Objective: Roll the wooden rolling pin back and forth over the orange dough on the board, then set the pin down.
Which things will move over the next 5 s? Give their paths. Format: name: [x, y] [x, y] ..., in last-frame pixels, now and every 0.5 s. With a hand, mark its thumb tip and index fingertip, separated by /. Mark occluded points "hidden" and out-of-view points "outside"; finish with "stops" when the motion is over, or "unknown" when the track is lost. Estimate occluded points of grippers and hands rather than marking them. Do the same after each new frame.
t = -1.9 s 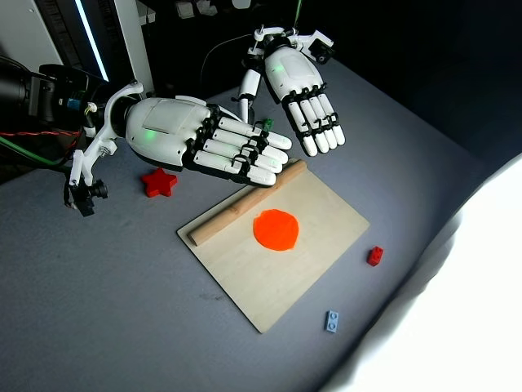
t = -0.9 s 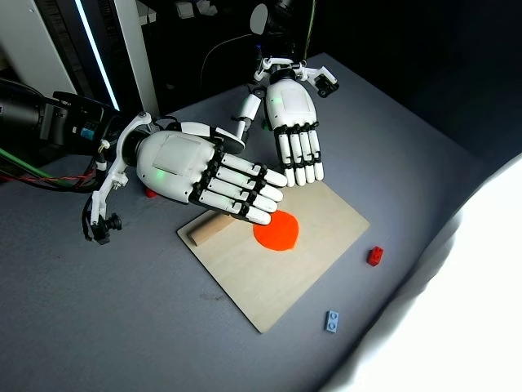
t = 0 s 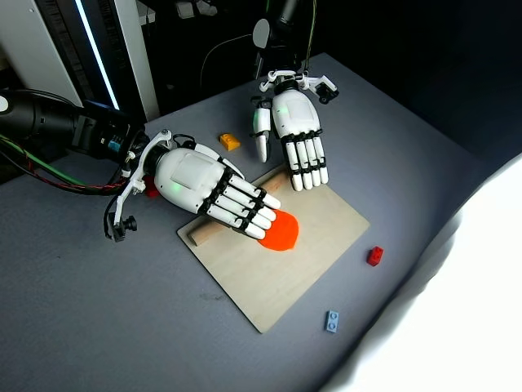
left robot hand: [243, 177]/[279, 205] [241, 184]/[275, 212] [239, 188]/[271, 217] [241, 190]/[272, 218] [244, 190]/[275, 219] [245, 190]/[276, 220] stops
right robot hand: [263, 161]/[299, 190] [260, 162]/[295, 191] [258, 163]/[292, 192] [255, 163]/[289, 192] [255, 165]/[289, 194] [256, 168]/[290, 197] [257, 171]/[291, 201] [256, 174]/[290, 203] [256, 174]/[291, 202] stops

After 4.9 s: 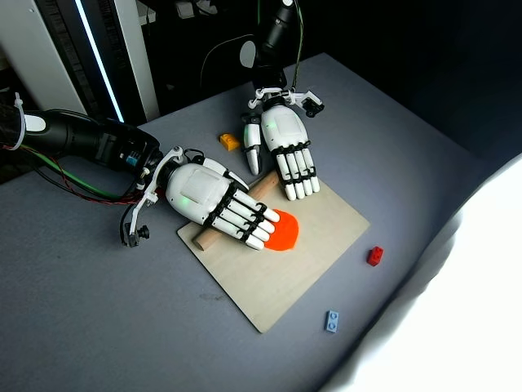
wooden rolling pin: [248, 202] [249, 202] [250, 203] [252, 204] [253, 205] [253, 205] [254, 207] [256, 208] [258, 210] [259, 213] [261, 215]
left robot hand: [248, 189]/[278, 219] [249, 189]/[279, 219] [250, 190]/[280, 219] [251, 191]/[282, 220] [252, 191]/[283, 221] [254, 192]/[285, 222] [255, 193]/[286, 223] [257, 195]/[288, 225] [259, 197]/[290, 227] [261, 200]/[292, 229] [262, 203]/[293, 233]
right robot hand: [255, 174]/[293, 199] [255, 174]/[293, 199] [256, 173]/[297, 197] [257, 173]/[302, 195] [255, 173]/[304, 195] [259, 176]/[307, 197] [262, 179]/[309, 198] [263, 182]/[312, 202] [265, 186]/[314, 205] [267, 190]/[316, 208] [269, 193]/[319, 213]

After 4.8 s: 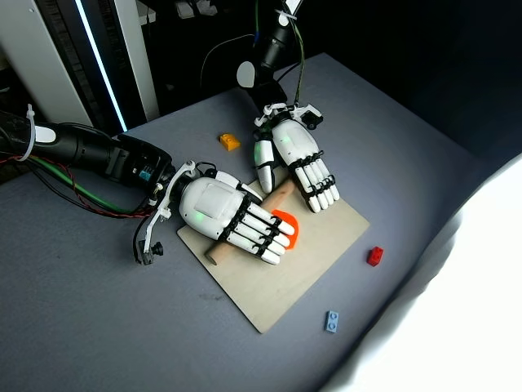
wooden rolling pin: [260, 214] [262, 216] [264, 220] [268, 225] [270, 227] [272, 230] [274, 233] [277, 237] [282, 242] [286, 246] [290, 251]
left robot hand: [262, 202]/[293, 231] [263, 204]/[294, 235] [265, 208]/[298, 240] [266, 212]/[299, 244] [267, 216]/[299, 249] [268, 219]/[301, 253] [271, 221]/[304, 257] [274, 226]/[306, 263] [276, 235]/[307, 273] [277, 240]/[308, 281] [278, 246]/[309, 288]
right robot hand: [268, 192]/[317, 212] [271, 195]/[321, 215] [273, 198]/[325, 217] [275, 202]/[326, 221] [276, 205]/[329, 227] [278, 208]/[330, 230] [280, 211]/[333, 234] [284, 215]/[337, 238] [290, 220]/[343, 243] [294, 224]/[347, 248] [298, 229]/[351, 253]

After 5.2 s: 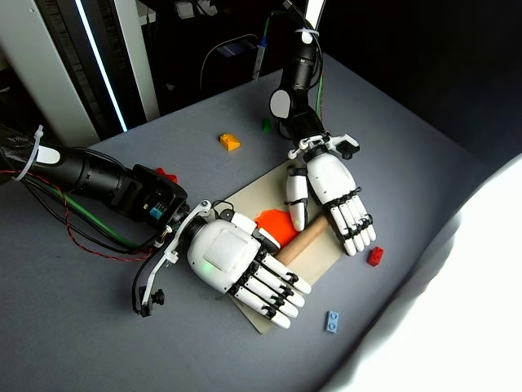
wooden rolling pin: [292, 252] [295, 256] [298, 259] [299, 261] [299, 261] [297, 261] [296, 259] [294, 258] [293, 256] [290, 253] [288, 251]
left robot hand: [279, 248]/[310, 291] [280, 251]/[312, 293] [281, 253]/[314, 294] [281, 252]/[314, 293] [280, 249]/[313, 290] [279, 246]/[313, 286] [278, 245]/[311, 285] [276, 243]/[309, 284] [275, 242]/[308, 283] [273, 240]/[306, 281] [272, 238]/[304, 279]
right robot hand: [299, 230]/[352, 255] [304, 234]/[357, 259] [309, 236]/[362, 260] [311, 236]/[363, 260] [311, 234]/[362, 260] [307, 229]/[355, 256] [302, 223]/[350, 251] [297, 217]/[345, 246] [292, 212]/[340, 242] [290, 203]/[335, 234] [286, 199]/[332, 229]

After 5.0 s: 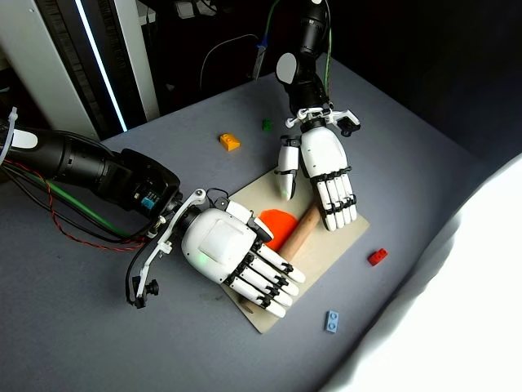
wooden rolling pin: [288, 251] [285, 247] [284, 246] [280, 243] [268, 236] [257, 229] [252, 227] [244, 224] [235, 220] [230, 218] [230, 218]
left robot hand: [272, 238]/[304, 279] [270, 236]/[302, 278] [268, 235]/[300, 277] [269, 237]/[297, 278] [262, 231]/[289, 272] [254, 225]/[281, 266] [252, 221]/[276, 261] [250, 219]/[275, 258] [249, 216]/[275, 256] [248, 215]/[275, 254] [248, 207]/[276, 246]
right robot hand: [286, 199]/[332, 229] [280, 192]/[325, 221] [275, 188]/[321, 218] [274, 186]/[318, 216] [265, 180]/[306, 212] [256, 173]/[294, 207] [254, 172]/[292, 205] [252, 176]/[291, 207] [251, 181]/[291, 211] stops

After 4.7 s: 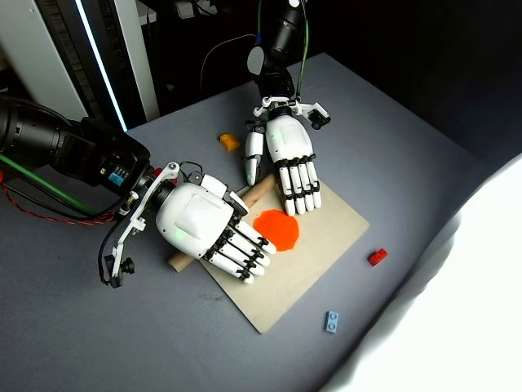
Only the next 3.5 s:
left robot hand: [248, 212]/[275, 251] [247, 203]/[277, 243] [248, 195]/[279, 236] [249, 188]/[281, 231] [244, 180]/[279, 225] [240, 168]/[275, 214] [238, 157]/[262, 197] [237, 151]/[254, 187]
right robot hand: [251, 185]/[291, 215] [253, 182]/[291, 214] [255, 180]/[292, 213] [263, 179]/[302, 212] [269, 167]/[312, 203] [260, 149]/[304, 191] [248, 139]/[280, 181] [241, 132]/[266, 175]

